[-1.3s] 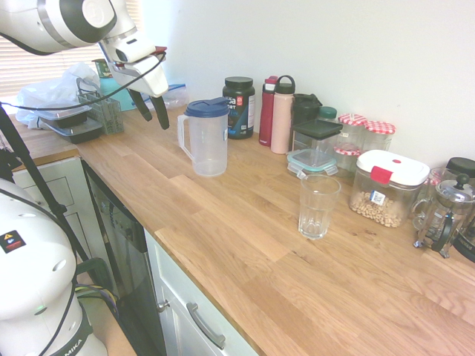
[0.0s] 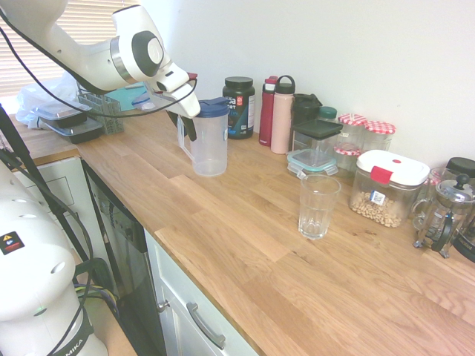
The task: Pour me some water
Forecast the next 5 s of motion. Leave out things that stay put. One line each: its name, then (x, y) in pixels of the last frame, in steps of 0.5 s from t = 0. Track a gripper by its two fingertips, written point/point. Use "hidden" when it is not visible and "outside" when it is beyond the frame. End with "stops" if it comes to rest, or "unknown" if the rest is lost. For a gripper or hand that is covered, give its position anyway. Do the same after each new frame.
clear plastic pitcher with blue lid: (206, 137) (205, 133) (204, 130) (204, 124) (232, 154) (276, 181) (314, 181) (352, 182) (364, 188) (365, 196) (358, 199)
gripper: (196, 136)/(185, 131) (191, 134)/(187, 132) (190, 129)/(188, 128) (191, 116)/(188, 115) (203, 131)/(200, 130) (287, 191)/(281, 190) (353, 162)/(347, 162) (366, 138)/(361, 139) (351, 145)/(346, 146) (360, 150)/(354, 151) (356, 157)/(350, 158)

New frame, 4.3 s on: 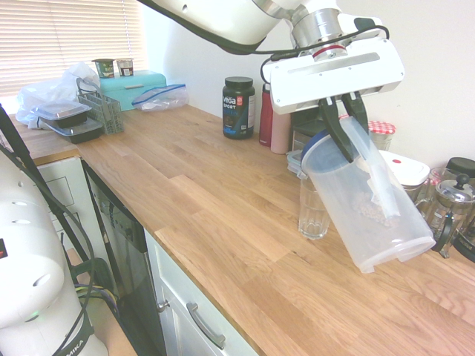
clear plastic pitcher with blue lid: (364, 194) (361, 198) (363, 203) (383, 213) (372, 213) (353, 209) (240, 138) (206, 114) (212, 122) (209, 130) (212, 133)
gripper: (357, 147)/(352, 149) (359, 153)/(354, 154) (363, 169)/(356, 169) (381, 190)/(374, 189) (368, 188)/(363, 186) (318, 193)/(314, 190) (214, 125)/(211, 123) (178, 101)/(176, 100) (193, 113)/(192, 112) (192, 122)/(190, 121) (195, 126)/(193, 125)

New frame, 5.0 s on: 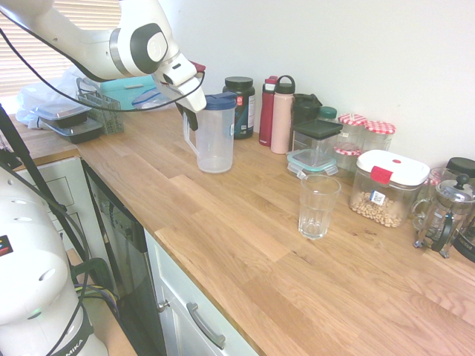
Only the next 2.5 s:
gripper: (195, 126)/(193, 125) (195, 128)/(194, 127) (196, 128)/(195, 127) (195, 128)/(193, 127) (196, 129)/(193, 127) (189, 127)/(179, 124)

